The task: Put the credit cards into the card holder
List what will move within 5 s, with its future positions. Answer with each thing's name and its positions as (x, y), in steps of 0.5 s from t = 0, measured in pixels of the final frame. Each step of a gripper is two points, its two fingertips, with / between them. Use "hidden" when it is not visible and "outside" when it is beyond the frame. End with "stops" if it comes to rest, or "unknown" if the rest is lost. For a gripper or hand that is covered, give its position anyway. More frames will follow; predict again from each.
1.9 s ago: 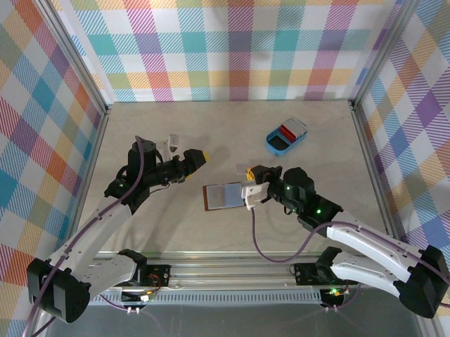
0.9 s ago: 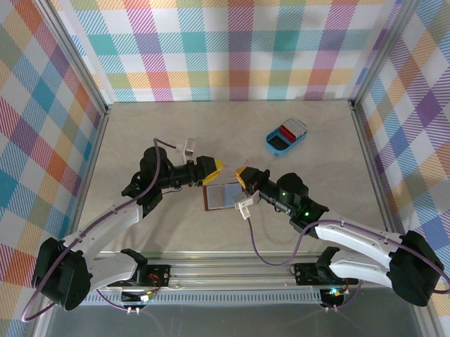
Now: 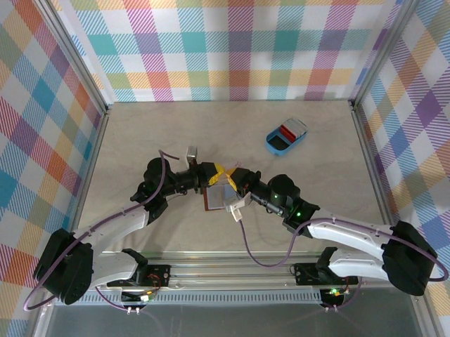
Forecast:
white card with pink floral print: (231, 171) (223, 159) (217, 158) (215, 160) (215, 160) (216, 156) (219, 154) stops
robot's left gripper: (224, 170)/(224, 170) (214, 160)/(214, 160) (207, 158)/(207, 158) (205, 162)/(205, 162) (206, 162)/(206, 162) (207, 157)/(207, 157) (211, 156)/(211, 156) stops
robot's right gripper: (229, 174)/(228, 172) (231, 181)/(240, 163) (235, 173)/(245, 169) (237, 172)/(244, 175) (235, 168)/(240, 174) (232, 164)/(236, 169) (225, 158)/(227, 162) (223, 155)/(223, 158) (223, 155)/(224, 159) (221, 158)/(221, 162) (221, 160)/(221, 163)

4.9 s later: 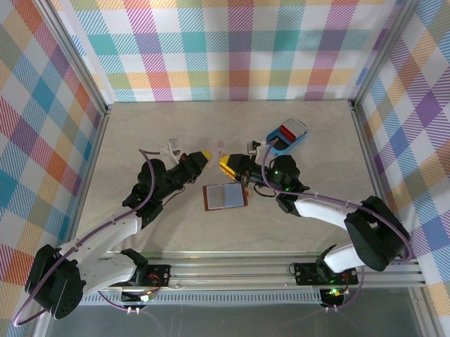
white card with pink floral print: (219, 153) (222, 155) (223, 161) (231, 168) (229, 169) (227, 168) (225, 164) (221, 157) (219, 154) (220, 155) (223, 160)
robot's left gripper: (210, 154)/(210, 154) (213, 157)/(213, 157) (198, 164)/(208, 156) (204, 161)/(212, 153) (214, 157)/(218, 151) (220, 164)/(221, 159) (226, 164)/(226, 164) (218, 157)/(218, 157) stops
robot's right gripper: (221, 160)/(221, 163) (220, 159)/(220, 161) (225, 164)/(226, 164) (235, 172)/(235, 172) (234, 175)/(234, 176) (231, 171)/(232, 171) (230, 165)/(233, 169) (233, 165)/(235, 169) (227, 166)/(229, 169) (225, 162)/(227, 166) (224, 161)/(225, 162)

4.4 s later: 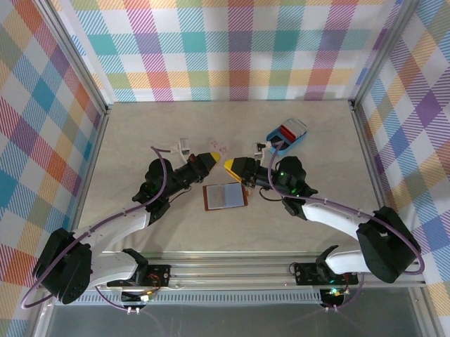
white card with pink floral print: (219, 154) (223, 159) (226, 164) (229, 183) (232, 196) (232, 197) (229, 194) stops
robot's left gripper: (219, 156)/(219, 156) (220, 156)/(220, 156) (211, 162)/(217, 155) (194, 188)/(205, 178) (200, 195)/(211, 185) (205, 196)/(215, 188) (206, 195)/(217, 188) (206, 198)/(218, 192) stops
robot's right gripper: (225, 164)/(227, 167) (224, 161)/(225, 163) (227, 163)/(228, 163) (237, 196)/(238, 196) (237, 201)/(238, 201) (238, 203)/(238, 203) (233, 199)/(233, 199) stops

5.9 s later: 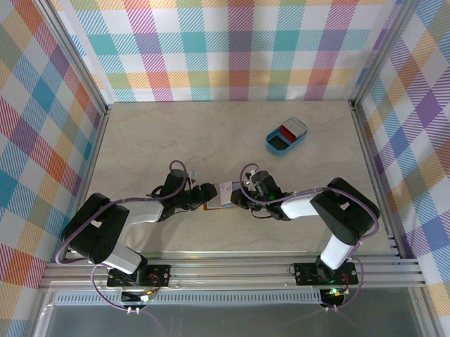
robot's right gripper: (231, 198)/(231, 198) (230, 201)/(230, 201) (229, 200)/(229, 200) (230, 197)/(231, 197) (229, 200)/(230, 201) (228, 200)/(228, 200) (227, 200)/(234, 202) (235, 190)/(244, 191) (233, 186)/(240, 186) (226, 188)/(235, 188) (224, 186)/(233, 186)

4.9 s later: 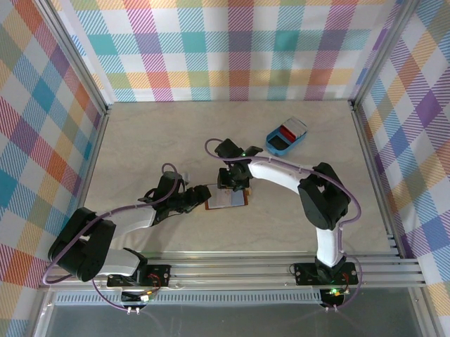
robot's right gripper: (223, 187)/(232, 186) (225, 190)/(234, 190) (224, 193)/(234, 192) (223, 193)/(232, 193) (219, 193)/(227, 193) (219, 192)/(226, 192) (222, 192)/(230, 192) (222, 195)/(229, 195) (220, 196)/(225, 196) (221, 196)/(223, 196) (219, 195)/(221, 195)

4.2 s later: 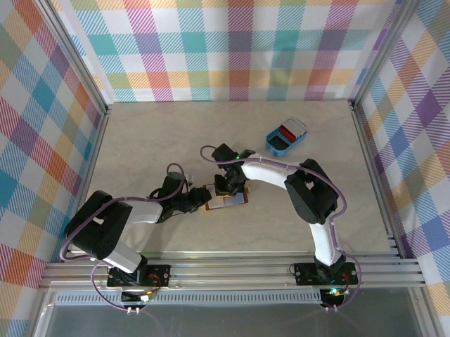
robot's right gripper: (220, 195)/(224, 195) (220, 195)/(222, 195) (219, 195)/(222, 195) (220, 191)/(228, 191) (229, 187)/(239, 186) (228, 188)/(239, 187) (228, 190)/(240, 190) (226, 190)/(235, 190) (228, 184)/(239, 185) (231, 189)/(242, 189) (229, 190)/(241, 189)

